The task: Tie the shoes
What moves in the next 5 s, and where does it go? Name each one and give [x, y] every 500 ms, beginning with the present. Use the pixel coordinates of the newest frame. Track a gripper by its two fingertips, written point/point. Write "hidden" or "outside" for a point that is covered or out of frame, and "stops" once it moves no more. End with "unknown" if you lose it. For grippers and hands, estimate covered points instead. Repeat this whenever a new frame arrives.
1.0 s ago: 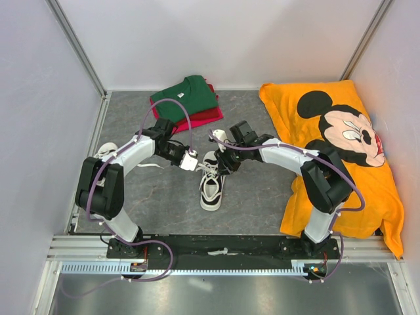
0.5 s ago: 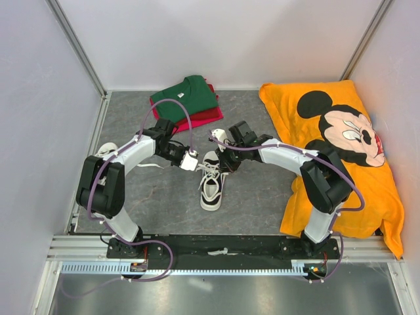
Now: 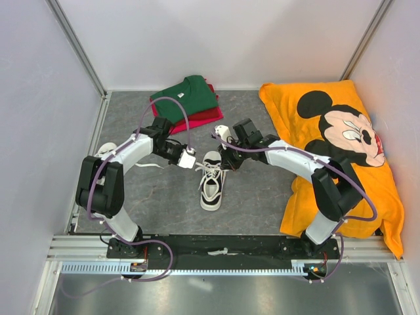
robot's left gripper: [194, 163]/[194, 163] [185, 160]/[185, 160] [186, 158]/[185, 163] [191, 166]/[189, 175] [201, 166]/[199, 175] [199, 168]/[199, 168] [190, 162]/[190, 162] [186, 165]/[186, 165] [186, 166]/[186, 166] [187, 156]/[186, 171] [187, 177]/[193, 195]
robot's right gripper: [221, 168]/[221, 168] [225, 172]/[225, 172] [226, 173]/[226, 173] [226, 175]/[226, 175] [227, 176]/[227, 176] [228, 176]/[228, 176] [231, 176]/[231, 176] [232, 176]/[232, 176] [232, 175]/[232, 175] [225, 167]/[234, 151] [249, 169]/[263, 156]

